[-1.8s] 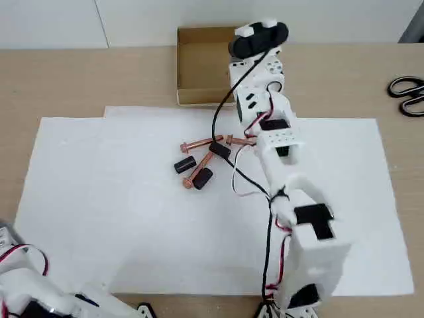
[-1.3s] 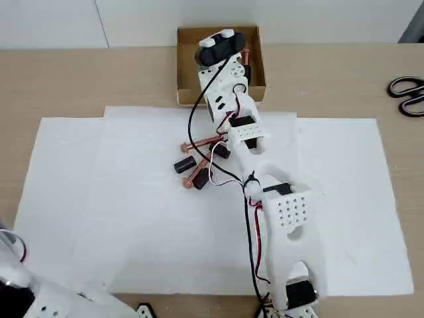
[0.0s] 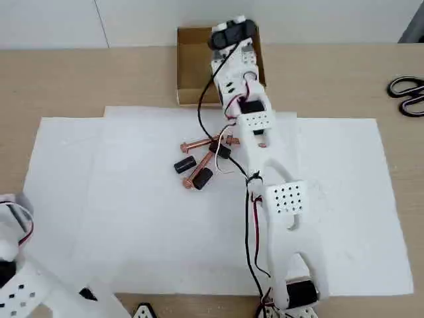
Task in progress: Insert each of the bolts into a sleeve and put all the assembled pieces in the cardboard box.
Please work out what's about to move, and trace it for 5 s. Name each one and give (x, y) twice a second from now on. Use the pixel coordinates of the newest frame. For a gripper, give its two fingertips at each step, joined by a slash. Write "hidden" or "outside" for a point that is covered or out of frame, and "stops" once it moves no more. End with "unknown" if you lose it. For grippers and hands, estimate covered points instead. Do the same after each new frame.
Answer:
left gripper: (13, 199)/(24, 195) (41, 175)/(52, 170) (71, 163)/(82, 158) (78, 164)/(88, 160) (84, 166)/(94, 162) (88, 166)/(98, 163) stops
right gripper: (219, 68)/(233, 65) (226, 60)/(244, 58) (239, 72)/(258, 70) (238, 96)/(257, 92) (238, 120)/(255, 115) (223, 146)/(239, 139) (212, 153)/(227, 145) (212, 154)/(226, 145) (211, 149)/(226, 141) (206, 157)/(221, 148) (209, 159)/(220, 149)

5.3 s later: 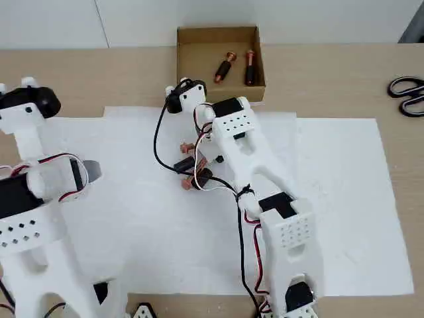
black sleeve: (216, 156) (222, 157) (239, 164) (239, 168) (240, 171) (245, 169) (271, 155) (310, 147) (330, 159) (350, 171) (354, 173)
left gripper: (89, 168)/(99, 165) (89, 168)/(99, 165) (89, 168)/(99, 165) (89, 168)/(99, 165) (89, 168)/(99, 165) (90, 168)/(100, 165) (103, 162)/(113, 160) (158, 139)/(171, 140) (194, 133)/(209, 136) (230, 128)/(247, 133) (234, 130)/(251, 137)
right gripper: (210, 160)/(220, 150) (216, 160)/(227, 152) (233, 163)/(246, 160) (233, 166)/(246, 163) (233, 169)/(246, 166) (238, 167)/(251, 164) (264, 153)/(278, 151) (302, 144)/(318, 145) (322, 155)/(338, 157) (341, 165)/(358, 169) (345, 167)/(362, 172)

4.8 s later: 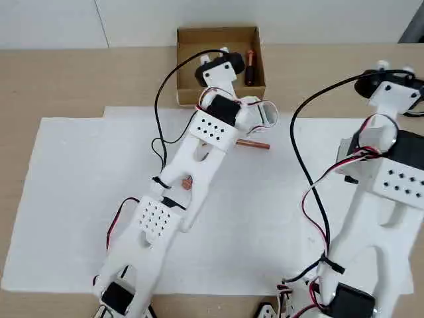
copper bolt: (247, 142) (247, 142) (247, 142) (245, 145) (241, 156) (249, 145) (225, 117) (180, 153) (142, 186) (144, 191) (147, 191)
left gripper: (236, 128)/(256, 134) (230, 132)/(245, 143) (226, 135)/(237, 149) (227, 139)/(233, 149) (231, 147)/(240, 143) (243, 132)/(252, 131) (221, 101)/(232, 102) (176, 137)/(187, 139) (138, 172)/(150, 174) (141, 178)/(154, 181) (143, 179)/(156, 182)

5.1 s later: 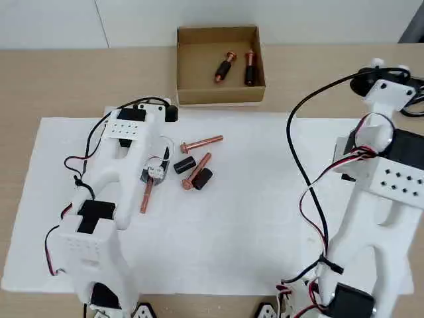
black sleeve: (351, 171) (351, 171) (299, 155) (293, 165) (278, 170) (240, 181) (224, 186) (223, 187) (215, 192) stops
copper bolt: (148, 191) (140, 169) (127, 158) (118, 148) (128, 138) (165, 126) (165, 137) (172, 143) (201, 160) stops
left gripper: (144, 179)/(156, 182) (136, 155)/(148, 157) (121, 138)/(134, 138) (107, 126)/(123, 126) (117, 123)/(135, 122) (154, 110)/(172, 110) (151, 122)/(170, 122) (158, 133)/(175, 132) (191, 152)/(207, 153) stops
right gripper: (343, 165)/(359, 170) (343, 165)/(359, 170) (290, 157)/(309, 154) (282, 164)/(302, 162) (267, 169)/(287, 166) (229, 181)/(248, 176) (213, 187)/(232, 180) (211, 189)/(231, 182) (205, 197)/(223, 188) (205, 198)/(223, 188) (204, 201)/(221, 190)

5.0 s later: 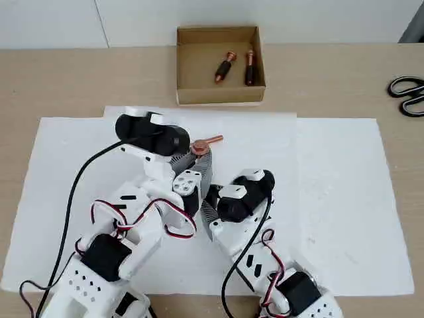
black sleeve: (213, 195) (213, 195) (212, 196) (212, 196) (212, 196) (212, 196) (211, 196) (225, 190) (241, 163) hidden hidden
copper bolt: (203, 162) (205, 166) (207, 170) (208, 176) (209, 185) (210, 191) (211, 194) (224, 187) (241, 160) hidden hidden
left gripper: (194, 154)/(209, 154) (196, 159)/(212, 160) (199, 164)/(214, 165) (200, 171)/(215, 172) (200, 180)/(216, 182) (198, 184)/(218, 188) (170, 162)/(195, 169) (65, 176)/(88, 174) (21, 212)/(43, 207) (15, 220)/(36, 214) (21, 213)/(42, 206)
right gripper: (204, 201)/(221, 190) (203, 200)/(221, 190) (203, 200)/(220, 191) (202, 199)/(220, 191) (202, 199)/(220, 191) (202, 199)/(220, 191) (202, 198)/(220, 191) (215, 190)/(233, 184) (231, 162)/(250, 157) (229, 70)/(247, 65) (229, 53)/(245, 49)

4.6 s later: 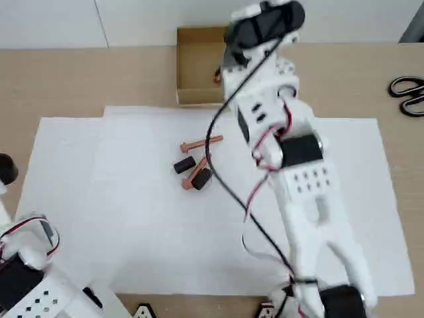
copper bolt: hidden hidden (237, 56) hidden hidden hidden hidden hidden hidden (241, 72) (241, 72)
left gripper: (15, 220)/(36, 213) (23, 211)/(43, 204) (30, 202)/(50, 195) stops
right gripper: (228, 48)/(245, 43) (230, 55)/(244, 51) (231, 61)/(244, 59) (233, 68)/(246, 66) (233, 70)/(247, 67) (230, 66)/(248, 62) (211, 79)/(231, 74) (213, 99)/(231, 91) (216, 119)/(232, 109) (219, 137)/(235, 125) (222, 146)/(236, 135)

